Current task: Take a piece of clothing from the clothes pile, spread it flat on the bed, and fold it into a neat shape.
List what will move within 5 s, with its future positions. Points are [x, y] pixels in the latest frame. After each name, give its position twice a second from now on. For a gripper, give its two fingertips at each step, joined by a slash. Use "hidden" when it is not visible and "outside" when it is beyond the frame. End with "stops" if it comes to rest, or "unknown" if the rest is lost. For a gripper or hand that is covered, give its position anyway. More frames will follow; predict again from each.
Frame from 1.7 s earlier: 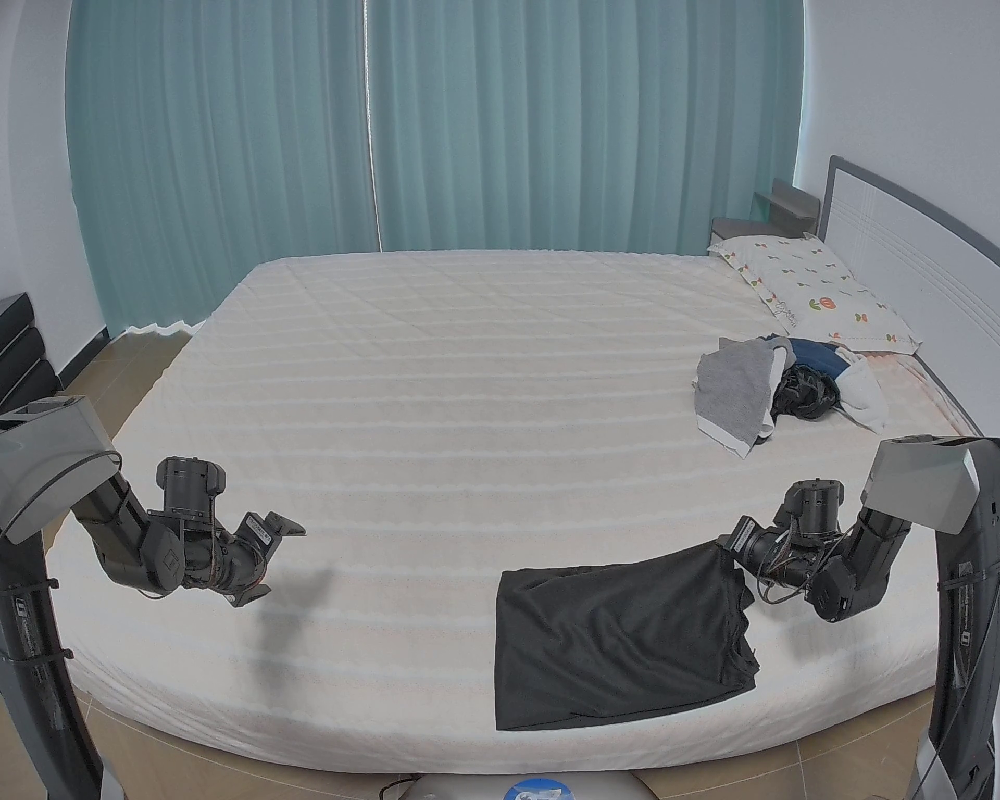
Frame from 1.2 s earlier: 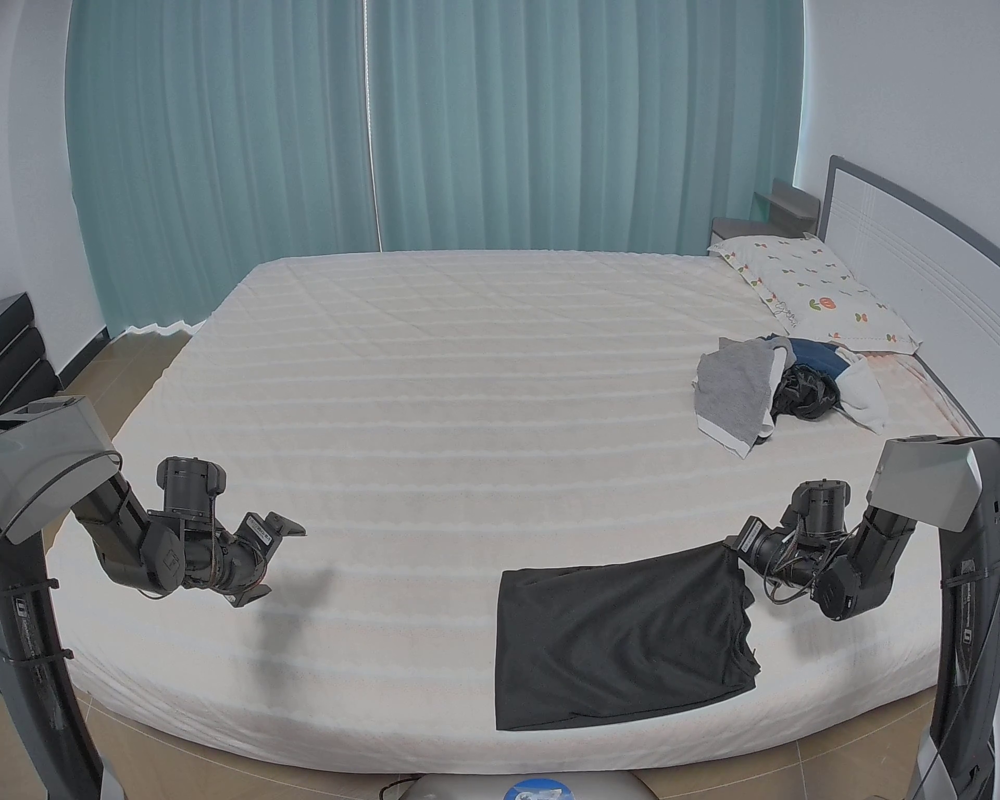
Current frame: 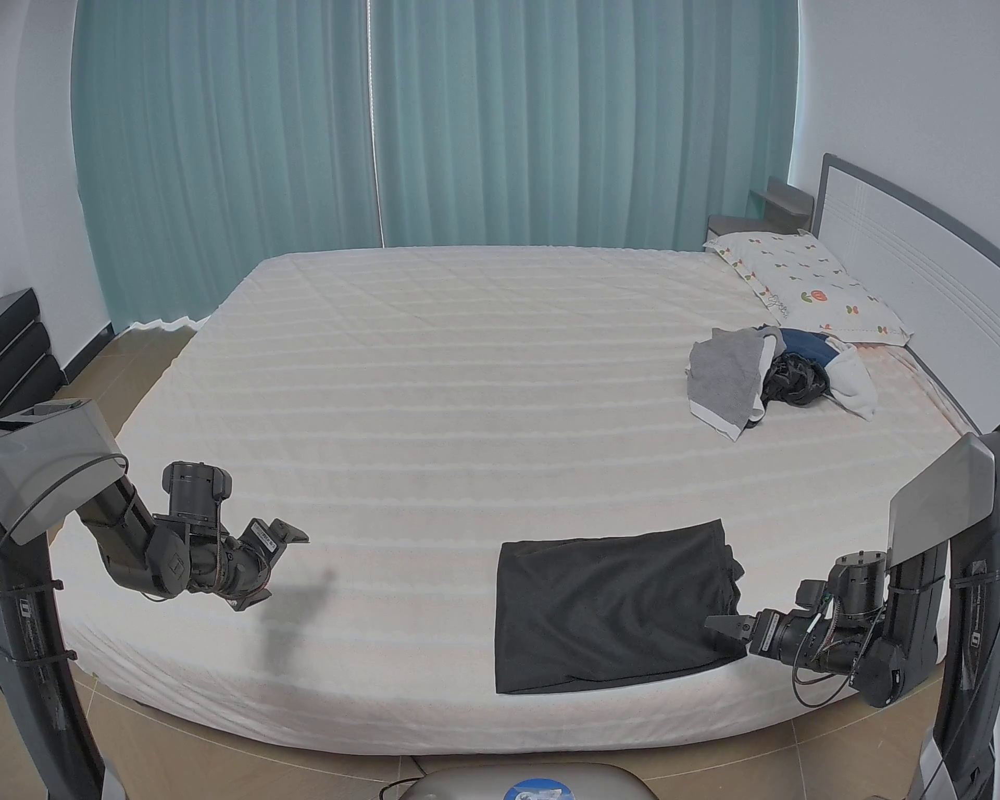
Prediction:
black shorts: [619, 609] [618, 606] [618, 605] [620, 605] [622, 605] [623, 610] [626, 621] [627, 632] stops
robot's right gripper: [711, 616]/[753, 630] [707, 595]/[750, 609] [723, 610]/[729, 611] [745, 627]/[748, 627] [752, 630]/[754, 630] [730, 605]/[771, 620] [719, 532]/[753, 561] [717, 526]/[743, 552] [737, 535]/[739, 537] [743, 533]/[746, 535] [731, 532]/[760, 567]

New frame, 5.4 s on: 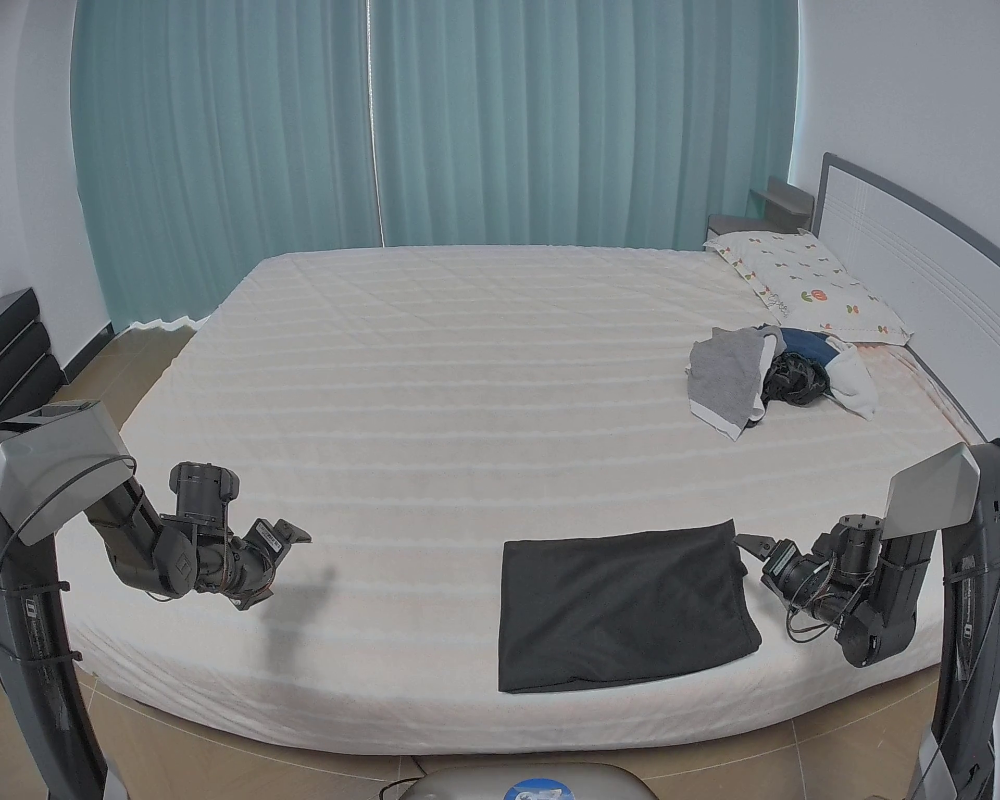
black shorts: [627, 609] [614, 596] [567, 595] [532, 599] [519, 605] stops
robot's left gripper: [270, 589]/[307, 538] [275, 583]/[313, 532] [289, 586]/[328, 535] [293, 590]/[336, 544] [344, 585]/[400, 558] [371, 592]/[427, 570] [381, 595]/[439, 576] [391, 599]/[449, 581] [412, 593]/[417, 592] [407, 592]/[411, 591] [401, 591]/[405, 589]

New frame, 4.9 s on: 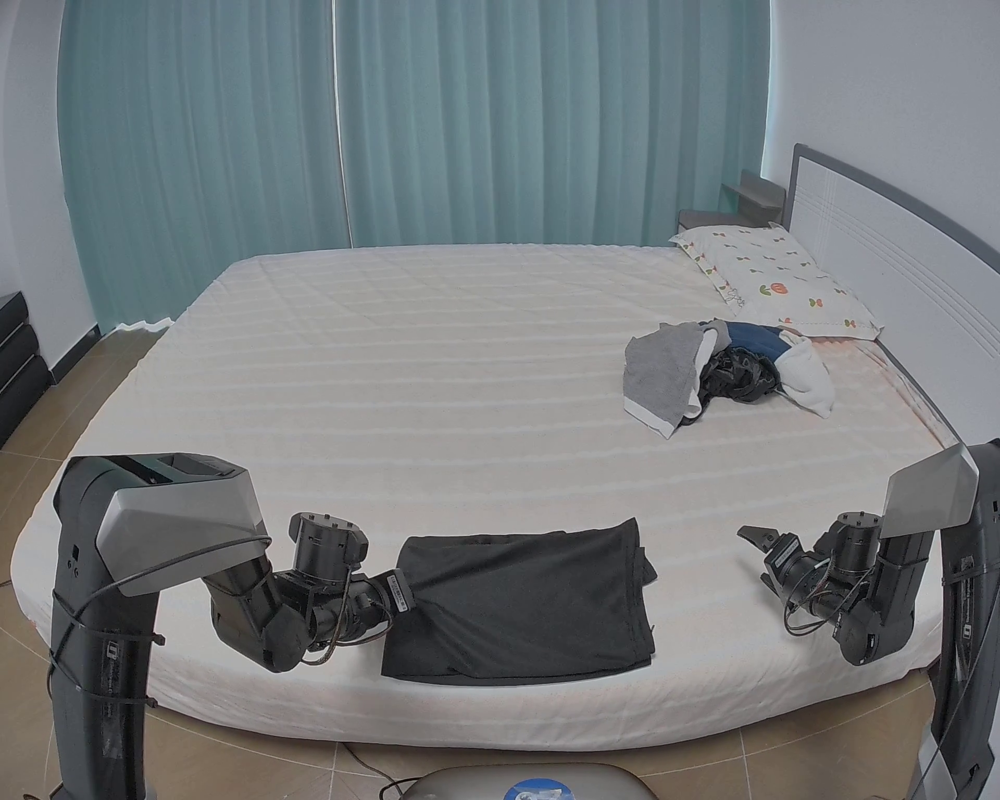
robot's left gripper: [402, 592]/[406, 590] [397, 590]/[401, 588] [390, 589]/[394, 587] [386, 590]/[390, 588] [386, 594]/[390, 592] [355, 601]/[410, 573] [277, 515]/[326, 479] [203, 439]/[260, 409] [90, 396]/[150, 375] [20, 454]/[78, 453] [16, 607]/[84, 648]
robot's right gripper: [744, 527]/[765, 571] [744, 527]/[765, 571] [744, 527]/[765, 571] [744, 527]/[765, 571] [744, 527]/[765, 572] [744, 527]/[765, 571] [755, 501]/[783, 540] [798, 452]/[838, 476] [901, 420]/[942, 426] [954, 532]/[991, 517] [967, 672]/outside

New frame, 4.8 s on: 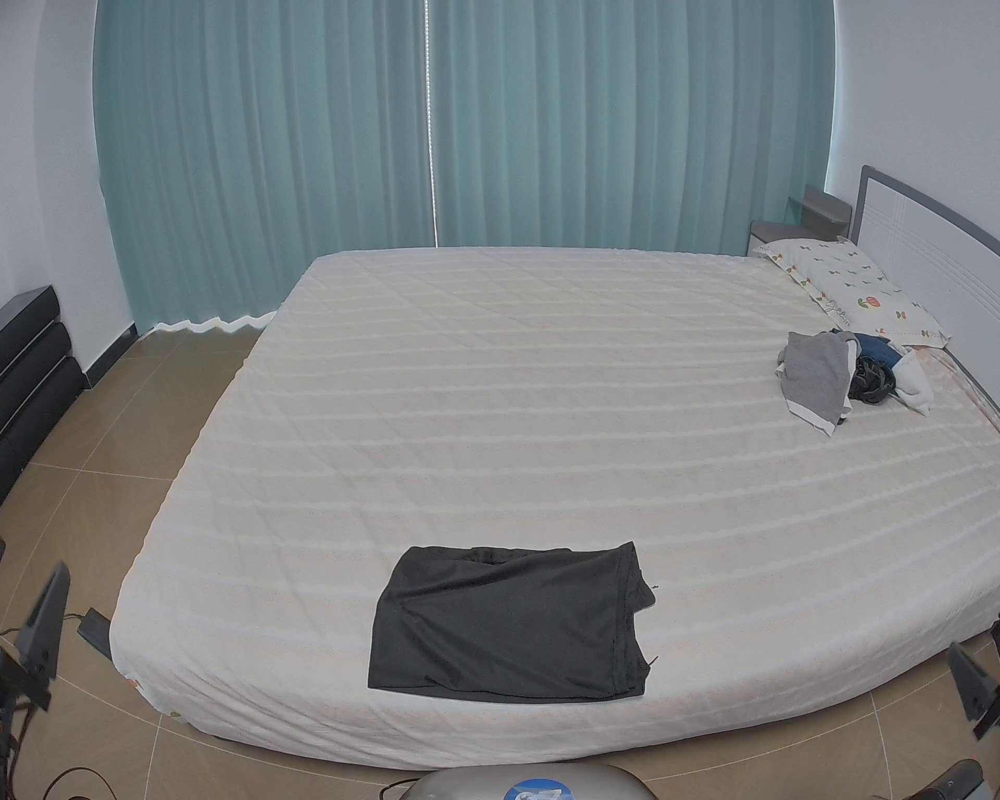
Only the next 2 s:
robot's left gripper: [1, 538]/[61, 563] [25, 640]/[101, 685] [44, 662]/[116, 703] [53, 668]/[125, 710] [53, 668]/[127, 712]
robot's right gripper: [957, 635]/outside [991, 662]/outside [933, 699]/[988, 650] [934, 680]/[988, 637] [935, 677]/[989, 638]

